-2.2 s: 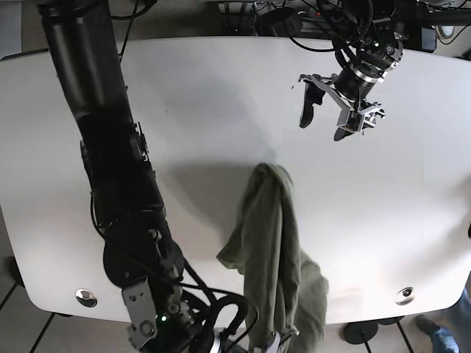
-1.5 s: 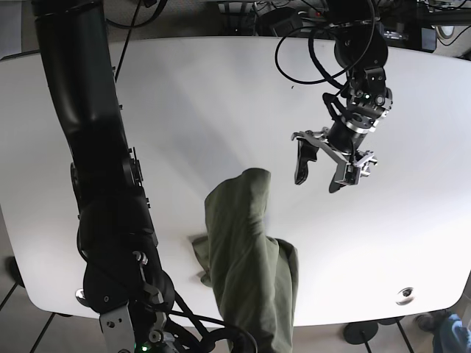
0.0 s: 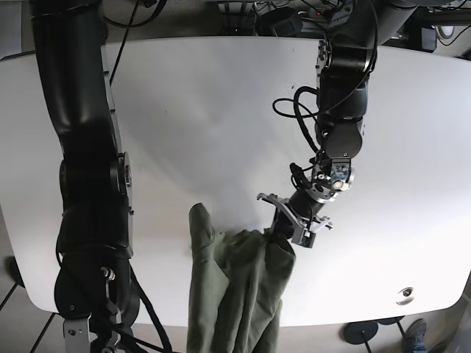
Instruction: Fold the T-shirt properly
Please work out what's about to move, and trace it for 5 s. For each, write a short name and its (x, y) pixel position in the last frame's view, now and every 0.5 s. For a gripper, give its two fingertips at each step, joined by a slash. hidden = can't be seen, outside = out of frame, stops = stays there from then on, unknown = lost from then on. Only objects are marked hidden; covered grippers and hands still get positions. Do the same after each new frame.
olive green T-shirt: (237, 290) (245, 250) (254, 210) (249, 158) (250, 154) (248, 152) (247, 150) (247, 150) (245, 149) (245, 147) (246, 153)
robot's left gripper: (276, 247)/(275, 246) (396, 342)/(395, 341) (363, 189)/(361, 188) (365, 112)/(363, 112) (390, 125)/(375, 124) (409, 155)/(394, 154) (410, 191)/(390, 193) (393, 209)/(373, 212) (379, 207)/(378, 207) (386, 203)/(385, 203) (406, 203)/(405, 203)
robot's right gripper: outside outside (132, 218)/(130, 218) (115, 142)/(113, 142) (123, 131)/(121, 131) (123, 135)/(121, 135) (125, 135)/(124, 135) (125, 139)/(123, 139) (139, 151)/(105, 149) (157, 191)/(126, 185) (165, 186)/(163, 186)

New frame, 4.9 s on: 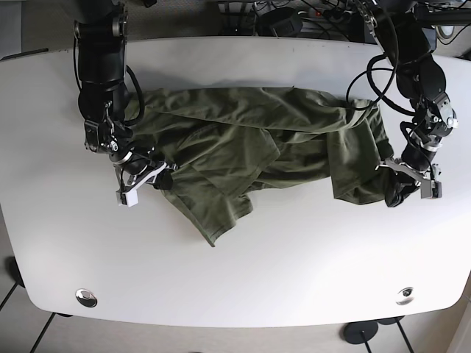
olive green T-shirt: (249, 144) (237, 187) (239, 226) (242, 237) (247, 230) (252, 223) (202, 305) (254, 252) (259, 184) (260, 151) (260, 147)
robot's left gripper: (396, 210)/(395, 210) (415, 232)/(414, 232) (449, 327)/(448, 327) (433, 190)/(432, 190) (417, 195)/(416, 195) (404, 303)/(403, 302) outside (431, 278)/(430, 278) (424, 135)/(423, 135) (448, 107)/(435, 107) (439, 150)/(416, 148)
robot's right gripper: (167, 186)/(164, 185) (113, 239)/(111, 239) (67, 342)/(65, 341) (107, 171)/(105, 171) (112, 156)/(110, 156) (108, 274)/(105, 274) outside (89, 249)/(87, 249) (119, 116)/(117, 116) (138, 86)/(116, 88) (130, 182)/(108, 180)

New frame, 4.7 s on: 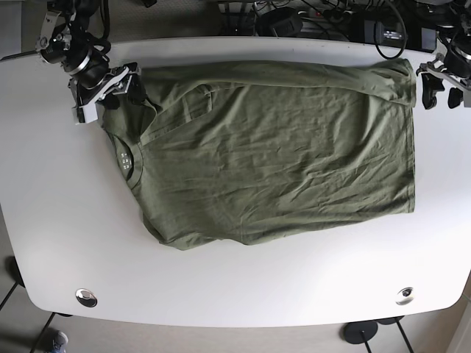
olive green T-shirt: (260, 147) (260, 147) (260, 147) (260, 147) (260, 147) (262, 145) (264, 143) (267, 231) (260, 290) (252, 266) (248, 227)
robot's left gripper: (453, 114)/(431, 115) (433, 155)/(410, 152) (433, 156)/(410, 153) (430, 162)/(406, 158) (433, 169)/(410, 167) (424, 187)/(406, 193) (393, 194)/(392, 194) (410, 275)/(409, 275) outside (417, 198)/(416, 198) (426, 156)/(426, 156)
robot's right gripper: (139, 109)/(116, 110) (138, 209)/(118, 208) (167, 193)/(153, 194) (158, 219)/(135, 217) (167, 218)/(160, 217) (163, 217)/(161, 217) (162, 218)/(160, 218) (135, 276)/(133, 277) outside (129, 186)/(127, 187) (124, 132)/(122, 132)

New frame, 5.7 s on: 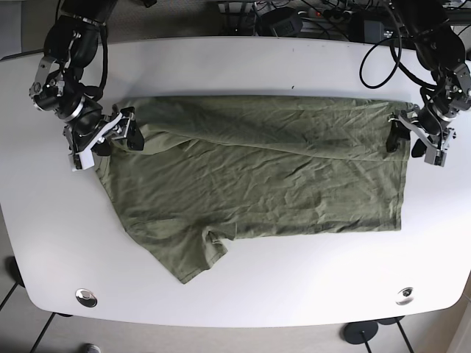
olive green T-shirt: (243, 171) (238, 170) (234, 170) (230, 166) (228, 164) (228, 164) (229, 166) stops
robot's left gripper: (415, 159)/(393, 154) (397, 139)/(385, 136) (398, 138)/(387, 136) (403, 137)/(392, 135) (403, 137)/(392, 135) (403, 137)/(392, 135) (403, 137)/(392, 135) (403, 137)/(392, 135) (401, 143)/(389, 141) (402, 138)/(391, 137) (408, 136)/(397, 134)
robot's right gripper: (137, 150)/(108, 153) (143, 152)/(139, 152) (110, 142)/(109, 142) (112, 127)/(87, 127) (178, 141)/(153, 149) (168, 144)/(166, 145) (170, 175)/(169, 175) (135, 169)/(104, 173) (110, 116)/(100, 111) (90, 138)/(88, 138) (88, 144)/(60, 142)

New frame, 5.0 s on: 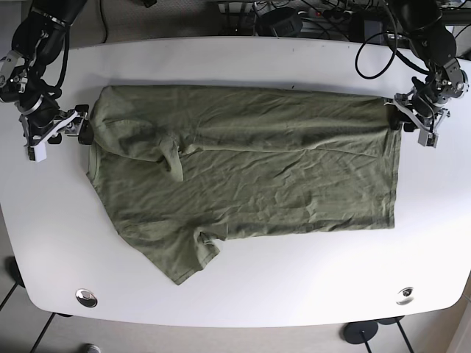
olive green T-shirt: (230, 168) (230, 168) (231, 154) (237, 134) (241, 127) (241, 127) (241, 127) (241, 127) (240, 124) (239, 111) (237, 90)
robot's left gripper: (408, 136)/(397, 134) (410, 134)/(390, 132) (399, 123)/(397, 123) (420, 90)/(407, 88) (411, 152)/(393, 149) (398, 192)/(380, 188) (431, 195)/(404, 198) (410, 186)/(390, 188) (407, 200)/(407, 201) (405, 171)/(404, 171) (415, 135)/(414, 135)
robot's right gripper: (88, 144)/(60, 142) (126, 106)/(96, 108) (113, 103)/(110, 103) (118, 66)/(102, 68) (112, 152)/(83, 156) (136, 205)/(111, 206) (138, 198)/(137, 199) (139, 199)/(137, 199) (135, 205)/(133, 206) (97, 164)/(96, 164) (97, 99)/(95, 100)

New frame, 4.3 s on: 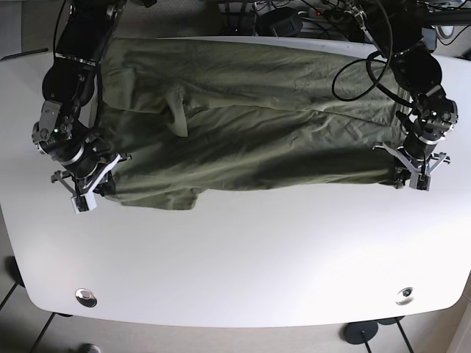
olive green T-shirt: (239, 119) (238, 99) (234, 85) (235, 96) (240, 120) (243, 134) (245, 134) (247, 133) (247, 133) (247, 132) (252, 131)
robot's left gripper: (400, 185)/(400, 185) (415, 148)/(414, 148) (413, 117)/(407, 116) (404, 146)/(384, 141) (380, 129)/(377, 128) (391, 149)/(388, 148) (394, 148)/(391, 147) stops
robot's right gripper: (109, 193)/(108, 193) (92, 123)/(91, 123) (105, 81)/(93, 83) (122, 110)/(91, 117) (130, 99)/(124, 100) (134, 181)/(115, 187) (167, 192)/(141, 194) (153, 192)/(152, 193) (157, 199)/(132, 197) (176, 192)/(175, 192) (156, 172)/(154, 173)

